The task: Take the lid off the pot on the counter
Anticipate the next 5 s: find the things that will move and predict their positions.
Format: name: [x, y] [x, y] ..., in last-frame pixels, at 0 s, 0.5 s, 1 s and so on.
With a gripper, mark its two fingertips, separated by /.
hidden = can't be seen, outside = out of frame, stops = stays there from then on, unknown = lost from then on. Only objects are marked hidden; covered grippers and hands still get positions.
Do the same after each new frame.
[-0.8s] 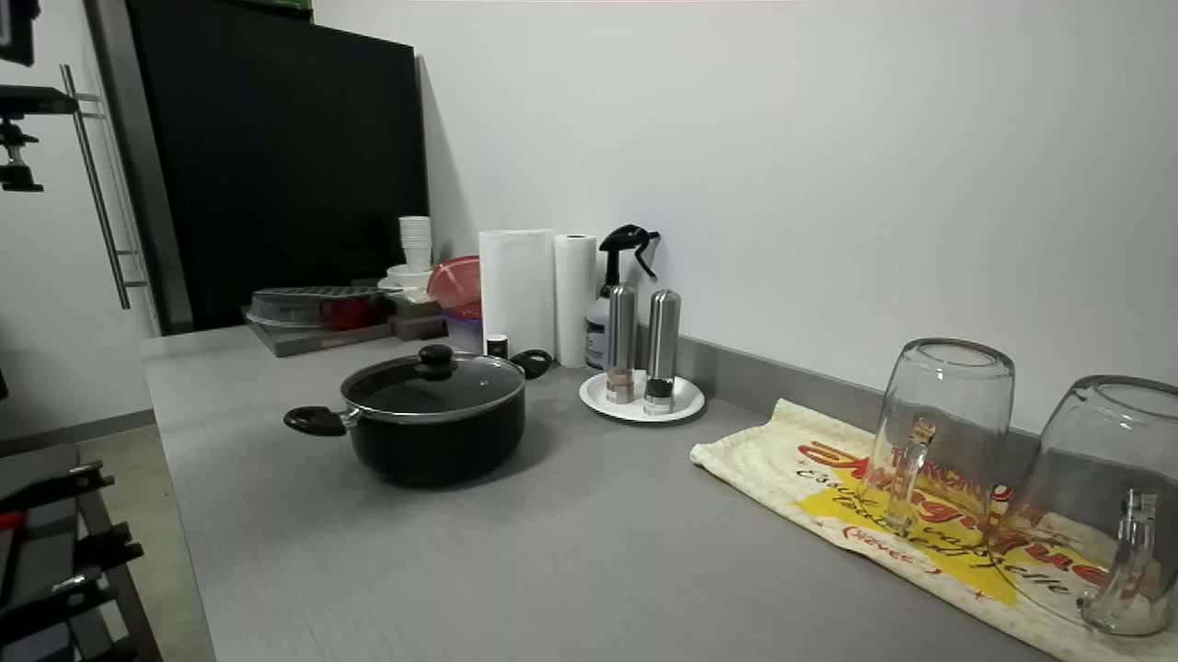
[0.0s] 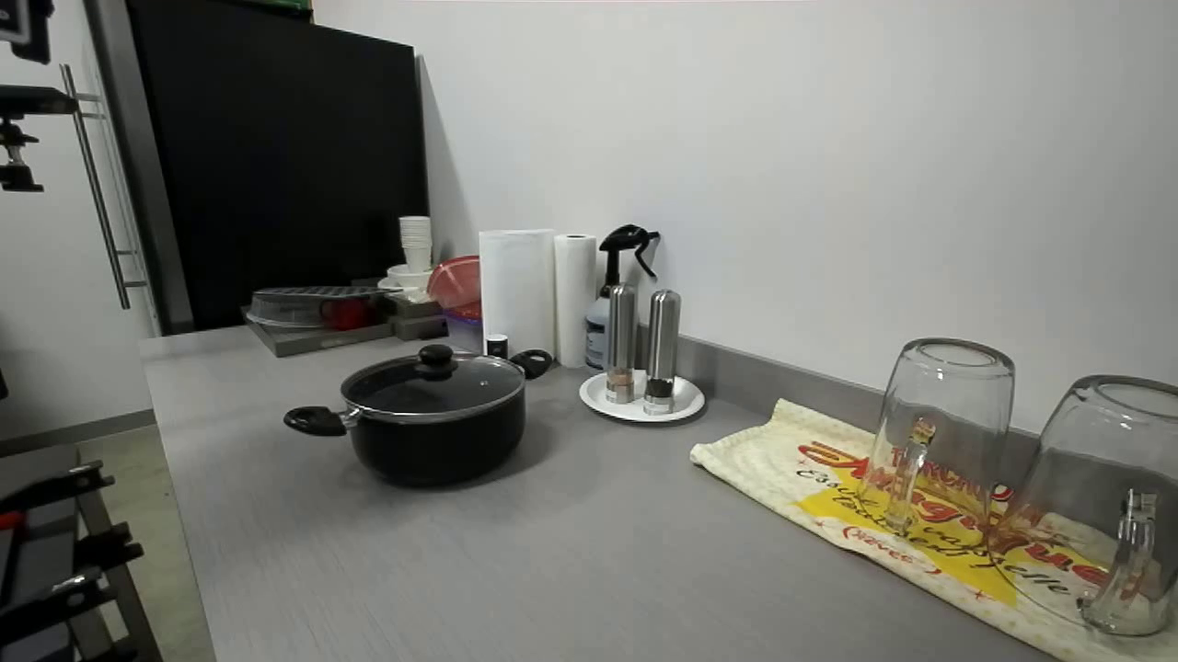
gripper: [10, 34]/[36, 56] [178, 79]/[183, 90] [295, 147]/[295, 153] [366, 197]/[367, 203] [412, 237]/[414, 240] [412, 286]/[415, 287] [410, 308]/[413, 308] [422, 313]/[429, 310] [424, 337]/[434, 334] [420, 349]/[431, 345] [429, 354]/[439, 349]

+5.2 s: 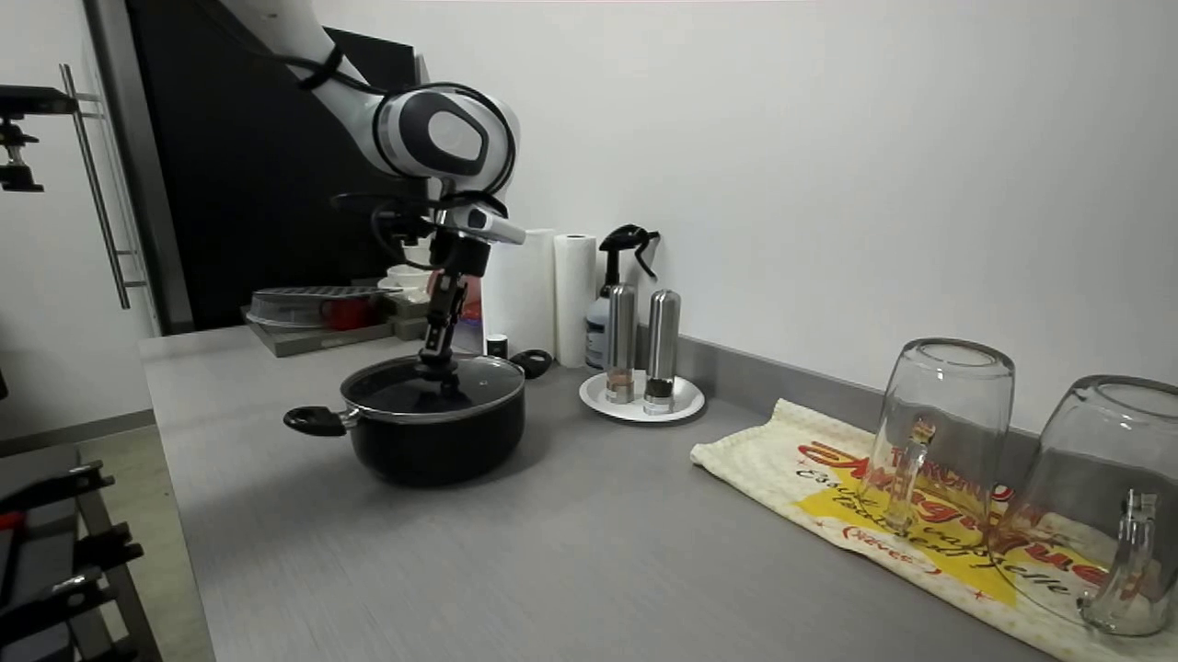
glass lid with black knob: [434, 383] [434, 383] [434, 383] [441, 333] [396, 278] [354, 301] [313, 325] [284, 343] [300, 344] [306, 364] [304, 378]
gripper: [432, 356]/[442, 351] [434, 363]/[441, 359] [436, 362]/[441, 358] [445, 309]/[450, 305] [399, 255]/[400, 253] [310, 264]/[307, 263] [274, 310]/[269, 309] [294, 323]/[291, 321] [306, 324]/[302, 320] [313, 346]/[308, 344] [310, 359]/[304, 357]

